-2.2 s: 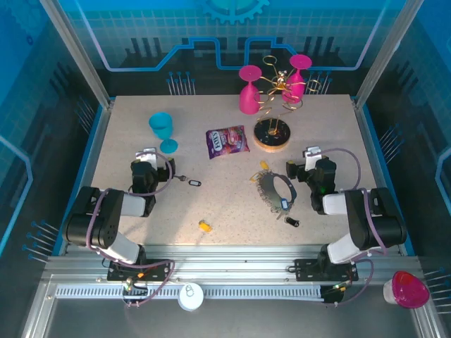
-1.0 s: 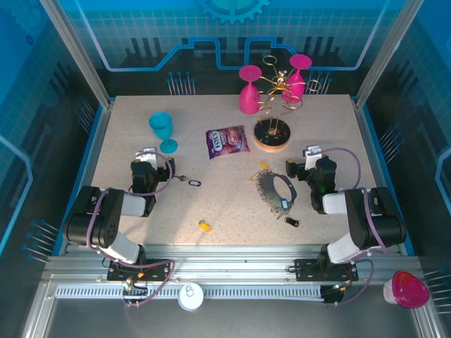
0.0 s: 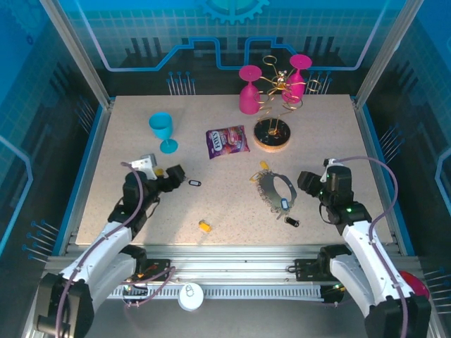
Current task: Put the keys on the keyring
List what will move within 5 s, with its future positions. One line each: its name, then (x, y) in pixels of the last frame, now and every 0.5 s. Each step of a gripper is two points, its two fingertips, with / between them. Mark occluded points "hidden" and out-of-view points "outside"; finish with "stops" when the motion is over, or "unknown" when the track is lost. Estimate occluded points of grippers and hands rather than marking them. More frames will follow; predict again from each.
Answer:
metal keyring plate with tagged keys: (276, 192) (276, 192) (276, 192) (276, 192) (276, 192) (276, 192) (277, 192) (277, 192) (276, 192) (275, 191) (268, 186)
robot's left gripper: (163, 170)/(180, 166) (198, 196)/(215, 194) (200, 199)/(216, 196) (199, 196)/(215, 193) (198, 197)/(214, 193) (198, 198)/(214, 194) (198, 198)/(214, 194) (198, 198)/(214, 194) (198, 198)/(214, 194) (198, 198)/(214, 194) (199, 180)/(218, 184)
robot's right gripper: (303, 175)/(318, 180) (285, 203)/(294, 205) (281, 204)/(287, 205) (277, 206)/(282, 207) (277, 207)/(281, 208) (281, 205)/(285, 206) (279, 206)/(283, 208) (277, 206)/(282, 208) (277, 208)/(281, 209) (280, 209)/(281, 209) (272, 194)/(272, 194)

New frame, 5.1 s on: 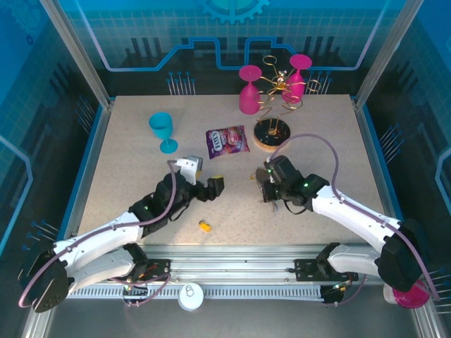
metal keyring plate with tagged keys: (267, 185) (253, 178) (247, 177) (243, 185) (239, 191) (239, 191) stops
robot's left gripper: (201, 170)/(221, 176) (226, 150)/(236, 166) (232, 159)/(235, 171) (240, 173)/(241, 182) (239, 175)/(240, 188) (234, 177)/(235, 186) (238, 182)/(239, 188) (242, 182)/(242, 188) (242, 186)/(241, 190) (242, 188)/(242, 189) (241, 189)/(241, 189)
robot's right gripper: (267, 188)/(268, 188) (248, 176)/(248, 176) (249, 173)/(249, 173) (244, 177)/(244, 177) (244, 178)/(244, 178) (248, 186)/(249, 186) (245, 186)/(245, 186) (244, 185)/(244, 185) (242, 185)/(243, 185) (242, 186)/(242, 186) (246, 185)/(248, 177)

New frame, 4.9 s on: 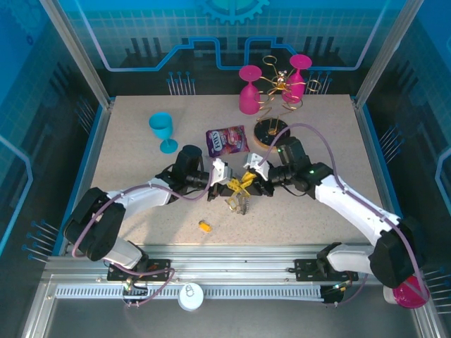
robot's left gripper: (241, 189)/(241, 189) (240, 188)/(240, 189) (240, 189)/(240, 189) (240, 190)/(240, 190) (240, 189)/(240, 189) (240, 189)/(240, 189) (240, 189)/(240, 189) (240, 189)/(240, 189) (239, 190)/(239, 190) (239, 190)/(239, 190) (237, 179)/(237, 194)
robot's right gripper: (242, 187)/(243, 181) (251, 192)/(253, 184) (253, 184)/(255, 179) (247, 194)/(248, 188) (248, 194)/(249, 190) (251, 180)/(253, 176) (247, 187)/(248, 182) (245, 189)/(246, 184) (243, 193)/(244, 186) (243, 192)/(243, 189) (246, 187)/(246, 187)

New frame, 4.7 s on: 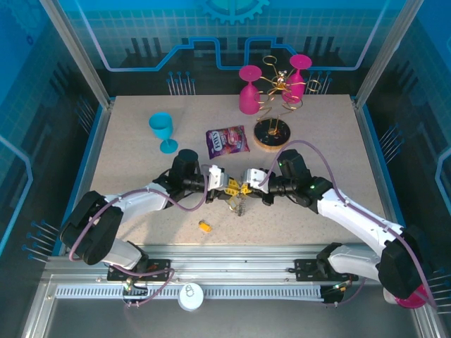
metal keyring plate with tagged keys: (239, 195) (238, 195) (237, 195) (239, 195) (240, 195) (236, 195) (234, 197) (234, 198) (233, 198) (232, 195) (237, 181)
robot's left gripper: (240, 189)/(239, 192) (233, 177)/(233, 194) (234, 179)/(235, 192) (235, 193)/(233, 203) (233, 188)/(232, 197) (235, 180)/(235, 189) (235, 183)/(235, 188) (235, 185)/(235, 187) (235, 186)/(235, 186) (231, 185)/(231, 185) (235, 163)/(235, 163)
robot's right gripper: (243, 190)/(243, 189) (246, 186)/(246, 186) (245, 185)/(245, 184) (244, 182)/(244, 182) (244, 182)/(244, 182) (243, 185)/(244, 185) (240, 186)/(240, 185) (238, 186)/(239, 186) (237, 187)/(238, 183) (246, 185)/(250, 175) (246, 187)/(253, 177)

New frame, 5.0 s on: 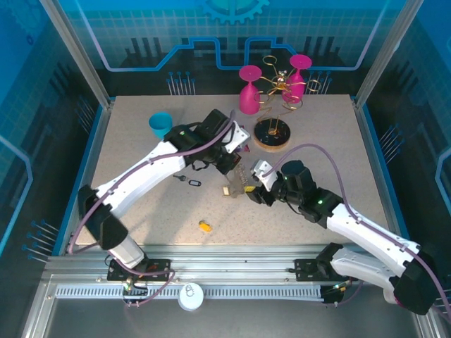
metal keyring plate with tagged keys: (237, 181) (229, 187) (232, 190) (235, 193) (234, 191) (235, 191) (236, 192) (237, 193) (240, 193) (241, 195) (237, 197)
robot's left gripper: (235, 163)/(235, 163) (230, 172)/(230, 173) (233, 179)/(233, 179) (234, 181)/(235, 180) (238, 179)/(239, 179) (238, 179)/(238, 179) (238, 179)/(238, 179) (224, 169)/(235, 155) (218, 155)/(226, 164) (231, 171)/(233, 183) (233, 181)/(233, 189)
robot's right gripper: (246, 188)/(253, 177) (237, 189)/(244, 178) (239, 184)/(246, 173) (251, 187)/(255, 177) (240, 186)/(242, 179) (239, 182)/(241, 177) (239, 180)/(240, 178) (240, 184)/(240, 183) (244, 184)/(244, 184) (244, 183)/(244, 183) (240, 186)/(240, 186)

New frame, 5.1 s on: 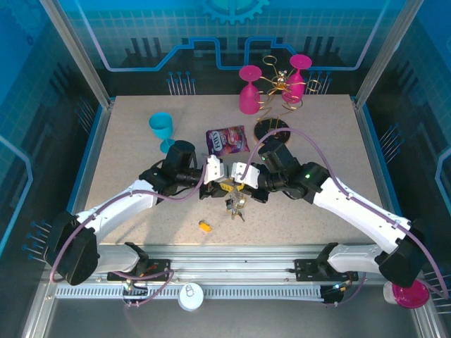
robot's left gripper: (233, 181)/(234, 189) (234, 186)/(234, 188) (232, 190)/(232, 190) (231, 190)/(231, 190) (230, 191)/(230, 191) (229, 186)/(229, 187) (231, 182)/(231, 182) (229, 191)/(229, 191) (229, 193)/(229, 193) (230, 190)/(230, 190) (230, 189)/(230, 189)
robot's right gripper: (239, 187)/(239, 186) (236, 187)/(236, 187) (244, 190)/(246, 182) (236, 189)/(237, 184) (244, 195)/(245, 190) (244, 189)/(245, 185) (238, 187)/(239, 182) (237, 190)/(237, 185) (234, 193)/(234, 189) stops

